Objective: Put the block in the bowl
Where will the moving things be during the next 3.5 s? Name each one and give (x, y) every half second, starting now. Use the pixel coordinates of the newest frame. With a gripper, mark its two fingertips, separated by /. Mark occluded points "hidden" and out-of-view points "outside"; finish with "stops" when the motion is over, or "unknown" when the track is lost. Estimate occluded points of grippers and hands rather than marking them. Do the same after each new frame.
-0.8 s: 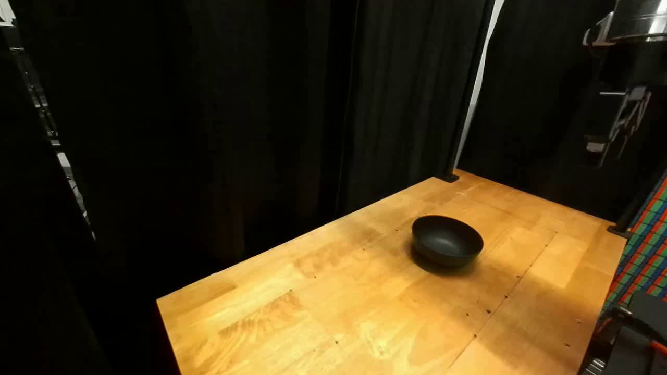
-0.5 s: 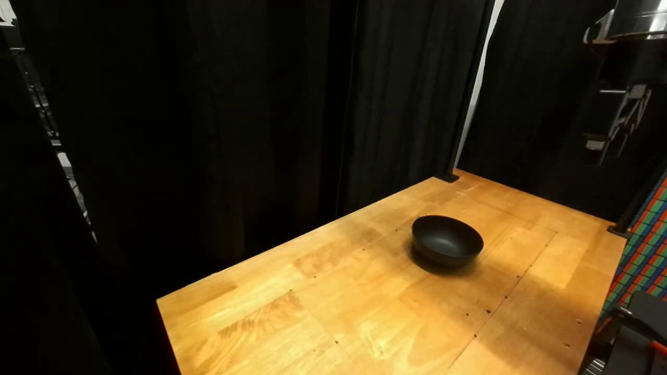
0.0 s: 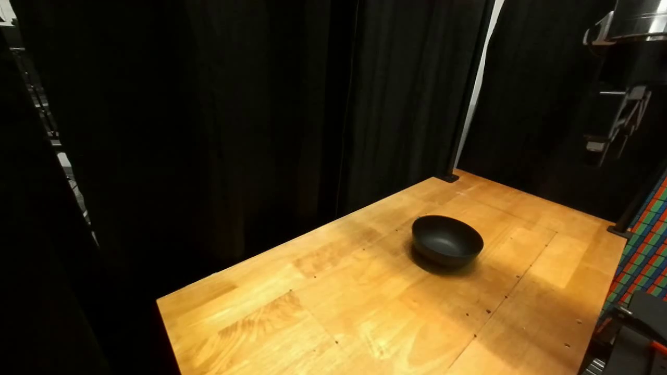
gripper: (609, 158)/(591, 166) (533, 173)/(509, 179) (467, 184)/(443, 190) (433, 199)/(410, 204) (432, 215)/(409, 221) (438, 221)/(417, 226) (438, 226)/(426, 228) (445, 194)/(433, 195)

